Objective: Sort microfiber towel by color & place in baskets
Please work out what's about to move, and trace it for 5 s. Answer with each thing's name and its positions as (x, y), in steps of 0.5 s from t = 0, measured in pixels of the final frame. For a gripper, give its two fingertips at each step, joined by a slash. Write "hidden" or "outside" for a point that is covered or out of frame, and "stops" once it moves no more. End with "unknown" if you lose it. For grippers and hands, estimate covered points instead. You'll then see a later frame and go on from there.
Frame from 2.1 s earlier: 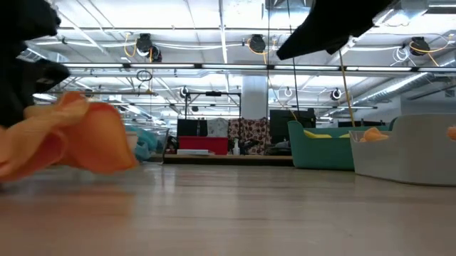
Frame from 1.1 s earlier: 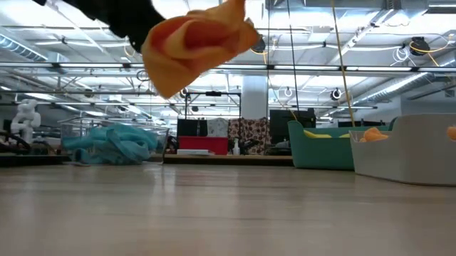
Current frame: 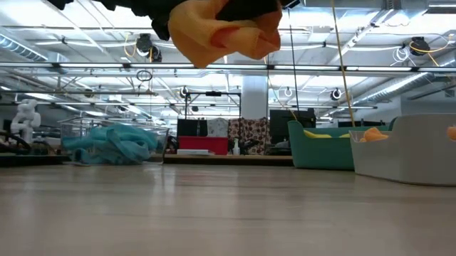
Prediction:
orange microfiber towel: (224, 28) (225, 33) (325, 31) (383, 44) (422, 108) (408, 115) (409, 136) (407, 137) (404, 119) (407, 116) (410, 122)
white plastic basket: (418, 151) (418, 151) (418, 151) (418, 151) (418, 151) (413, 151) (407, 151) (403, 151) stops
robot's left gripper: outside outside (202, 4)/outside (197, 20)/outside (197, 21)/outside (197, 21)/outside (196, 24)/(182, 3) (196, 24)/(183, 2) (196, 24)/(182, 2) (194, 27)/(181, 6) (194, 28)/(180, 6)
robot's right gripper: (219, 23)/(229, 22) (227, 24)/(227, 24) (324, 30)/(324, 30) (375, 44)/(374, 44) (428, 100)/(427, 99) (408, 117)/(408, 117) (406, 156)/(406, 156) (403, 149)/(402, 147) (394, 113)/(389, 110) (398, 80)/(392, 78) (416, 102)/(416, 102)

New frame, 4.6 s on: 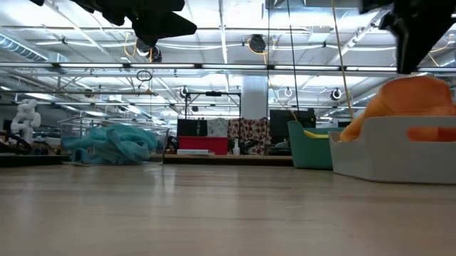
orange microfiber towel: (408, 115) (411, 123) (413, 124) (412, 129) (403, 130) (394, 130) (393, 131) (392, 137) stops
white plastic basket: (401, 151) (401, 151) (401, 151) (401, 151) (397, 151) (393, 151) stops
robot's right gripper: (405, 76)/(401, 75) (418, 119)/(418, 119) (412, 95)/(412, 95) (414, 115)/(414, 115) (377, 134)/(377, 134) (391, 87)/(391, 87) (377, 126)/(377, 126) (373, 154)/(373, 154) (392, 128)/(392, 128) (350, 122)/(350, 122) (350, 143)/(350, 143)

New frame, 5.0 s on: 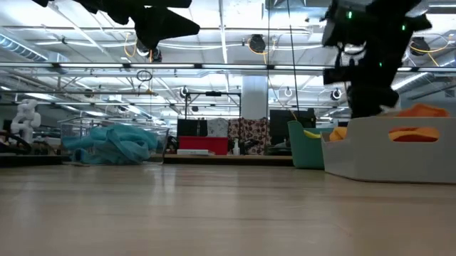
robot's left gripper: (197, 29)/(187, 4) (205, 19)/(199, 3) (183, 32)/(182, 30) (151, 67)/(151, 66) (140, 78)/(139, 77) (131, 69)/(131, 69) (119, 69)/(118, 68) (116, 62)/(116, 62) stops
robot's right gripper: (350, 143)/(350, 143) (308, 46)/(308, 46) (309, 55)/(309, 55) (328, 89)/(328, 89) (332, 84)/(332, 84) (339, 87)/(339, 87) (347, 75)/(347, 75) (361, 62)/(361, 62) (360, 58)/(360, 58) (361, 62)/(361, 62) (361, 62)/(361, 62)

